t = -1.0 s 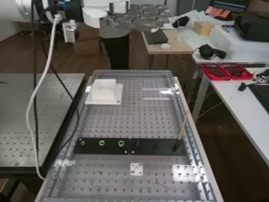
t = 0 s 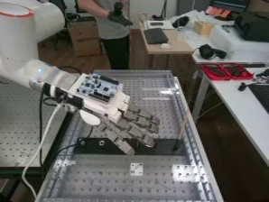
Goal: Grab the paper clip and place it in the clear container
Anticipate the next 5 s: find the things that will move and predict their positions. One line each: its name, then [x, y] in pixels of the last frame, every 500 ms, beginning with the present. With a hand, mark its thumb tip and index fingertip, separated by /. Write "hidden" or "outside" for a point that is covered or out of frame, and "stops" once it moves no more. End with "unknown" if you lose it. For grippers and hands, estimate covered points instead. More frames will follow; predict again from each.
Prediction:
five-fingered robot hand: [128, 115]/[158, 123] [129, 132]/[149, 137] [134, 143]/[153, 148] [138, 147]/[156, 153] [140, 148]/[157, 156] [141, 149]/[157, 158] [141, 149]/[157, 159] [140, 149]/[157, 158] [140, 149]/[156, 159] [141, 149]/[154, 157] [141, 149]/[149, 154]
black-gloved human hand: [126, 21]/[132, 24] [129, 25]/[136, 28] [132, 29]/[139, 32] [134, 31]/[140, 34] [134, 32]/[141, 35] [134, 33]/[141, 36] [134, 34]/[141, 37] [134, 34]/[140, 38] [134, 35]/[140, 38] [134, 36]/[139, 38] [134, 36]/[138, 38]

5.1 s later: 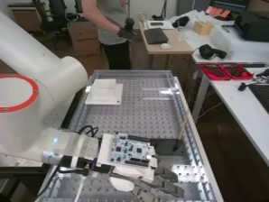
five-fingered robot hand: [141, 149]/[148, 153] [141, 149]/[147, 153] [141, 143]/[147, 146] [143, 116]/[149, 118] [146, 66]/[152, 65] [148, 62]/[154, 61] [155, 73]/[161, 72] [159, 82]/[165, 82] [160, 82]/[166, 82] [159, 82]/[170, 81] [157, 75]/[174, 72]
black-gloved human hand: [134, 36]/[137, 38] [134, 36]/[138, 38] [135, 30]/[139, 31] [135, 14]/[139, 15] [133, 6]/[137, 6] [137, 11]/[141, 10] [140, 17]/[144, 17] [141, 20]/[145, 20] [142, 20]/[146, 20] [141, 20]/[146, 20] [136, 11]/[142, 11]

